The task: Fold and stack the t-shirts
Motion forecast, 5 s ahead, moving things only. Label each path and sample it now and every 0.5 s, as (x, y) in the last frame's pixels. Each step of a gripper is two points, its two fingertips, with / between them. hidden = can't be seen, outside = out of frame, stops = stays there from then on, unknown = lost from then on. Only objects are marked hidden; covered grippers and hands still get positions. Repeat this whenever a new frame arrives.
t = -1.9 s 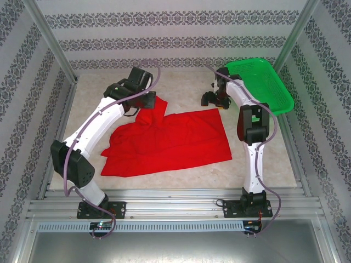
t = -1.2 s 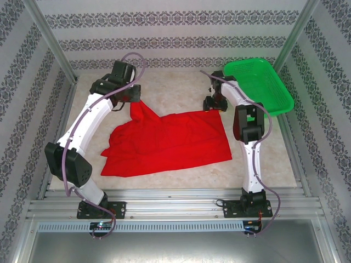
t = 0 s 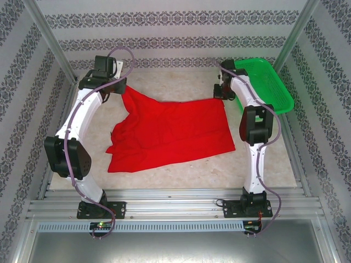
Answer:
robot's left gripper: (120, 84)/(120, 84) (119, 83)/(119, 83) (122, 100)/(122, 100) (123, 106)/(123, 106) (124, 107)/(124, 107) (124, 110)/(124, 110) (124, 111)/(124, 111) (124, 111)/(124, 111) (124, 111)/(124, 111) (124, 111)/(124, 111) (123, 106)/(123, 106)
robot's right gripper: (220, 98)/(220, 98) (219, 103)/(219, 103) (213, 124)/(214, 124) (217, 113)/(225, 116) (211, 116)/(217, 119) (197, 130)/(203, 132) (209, 121)/(215, 124) (214, 125)/(219, 127) (210, 127)/(215, 127) (214, 128)/(217, 127) (214, 120)/(215, 120)

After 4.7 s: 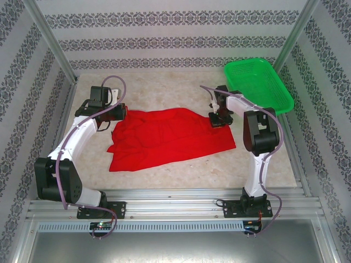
red t-shirt with teddy bear print: (169, 138) (170, 134) (170, 130) (170, 131) (169, 135) (169, 140) stops
robot's left gripper: (124, 111)/(124, 111) (122, 98)/(122, 98) (114, 87)/(115, 87) (116, 86)/(117, 86) (115, 107)/(115, 107) (112, 125)/(112, 125) (113, 140)/(113, 140) (117, 148)/(117, 148) (117, 157)/(123, 153) (119, 134)/(130, 128) (131, 133)/(139, 132)
robot's right gripper: (215, 127)/(216, 127) (217, 107)/(217, 107) (225, 86)/(225, 86) (224, 86)/(224, 86) (228, 102)/(229, 102) (231, 121)/(231, 121) (231, 125)/(231, 125) (229, 130)/(230, 130) (227, 130)/(235, 130) (208, 114)/(225, 114) (198, 118)/(214, 117)

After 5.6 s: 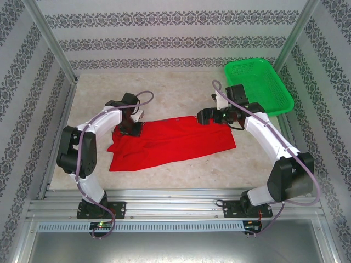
red t-shirt with teddy bear print: (170, 141) (170, 141) (170, 141) (170, 141) (170, 141) (170, 139) (168, 131) (165, 123) (163, 122) stops
robot's left gripper: (136, 135)/(138, 135) (141, 145)/(141, 145) (148, 161)/(149, 161) (156, 161)/(161, 162) (138, 144)/(152, 141) (122, 149)/(130, 144) (120, 131)/(127, 127) (128, 96)/(134, 93) (138, 81)/(146, 73) (137, 87)/(148, 79) (152, 167)/(162, 162)
robot's right gripper: (199, 118)/(215, 118) (200, 118)/(216, 117) (200, 118)/(216, 118) (200, 119)/(216, 119) (199, 121)/(216, 121) (203, 130)/(215, 131) (203, 143)/(211, 144) (181, 153)/(188, 155) (159, 153)/(168, 159) (198, 137)/(209, 140) (200, 150)/(209, 152)

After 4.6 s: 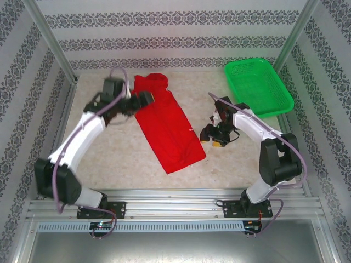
red t-shirt with teddy bear print: (163, 122) (163, 122) (163, 122) (163, 122) (161, 125) (158, 126) (155, 124) (151, 121) (151, 118) stops
robot's left gripper: (141, 106)/(152, 100) (157, 165)/(166, 159) (165, 168)/(173, 161) (169, 168)/(170, 167) (165, 168)/(165, 168) (156, 178)/(157, 178) (143, 162)/(143, 162) (131, 145)/(131, 144) (131, 129)/(131, 129) (132, 121)/(133, 120) (133, 117)/(136, 112)
robot's right gripper: (202, 142)/(212, 145) (200, 151)/(208, 153) (199, 154)/(208, 156) (202, 155)/(207, 156) (201, 159)/(202, 159) (199, 169)/(200, 169) (185, 143)/(185, 143) (173, 127)/(173, 127) (171, 115)/(171, 116) (173, 112)/(173, 112) (169, 106)/(174, 108)

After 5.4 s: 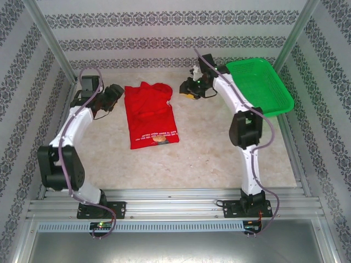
red t-shirt with teddy bear print: (151, 115) (151, 115) (151, 115) (151, 115) (151, 115) (151, 115) (151, 115) (151, 115) (152, 118) (159, 133) (165, 141)
robot's left gripper: (117, 101)/(123, 92) (137, 137)/(138, 136) (137, 120)/(138, 119) (126, 106)/(132, 98) (132, 154)/(143, 145) (129, 160)/(138, 150) (131, 150)/(138, 140) (132, 149)/(136, 143) (138, 136)/(139, 136) (139, 156)/(139, 156) (140, 168)/(140, 168)
robot's right gripper: (180, 94)/(186, 97) (171, 119)/(171, 119) (165, 109)/(165, 109) (169, 105)/(173, 109) (179, 137)/(188, 141) (176, 138)/(185, 142) (175, 138)/(184, 142) (172, 137)/(180, 141) (174, 138)/(174, 139) (181, 148)/(182, 149) (187, 167)/(187, 167)

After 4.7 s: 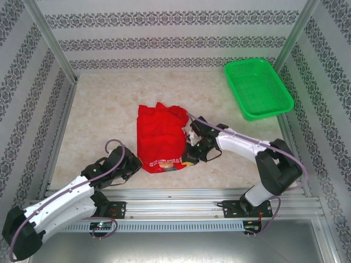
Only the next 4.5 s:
red t-shirt with teddy bear print: (162, 139) (166, 139) (166, 129) (167, 127) (168, 126) stops
robot's left gripper: (141, 163)/(141, 163) (139, 157)/(139, 157) (136, 131)/(137, 131) (140, 112)/(140, 112) (142, 110)/(142, 110) (142, 110)/(147, 103) (141, 90)/(148, 83) (154, 115)/(163, 110) (148, 118)/(158, 113) (167, 116)/(180, 113)
robot's right gripper: (183, 163)/(183, 163) (186, 157)/(187, 157) (185, 130)/(186, 130) (188, 117)/(188, 117) (188, 115)/(189, 115) (186, 105)/(191, 110) (192, 94)/(194, 96) (182, 107)/(184, 108) (183, 99)/(186, 104) (202, 90)/(215, 96)

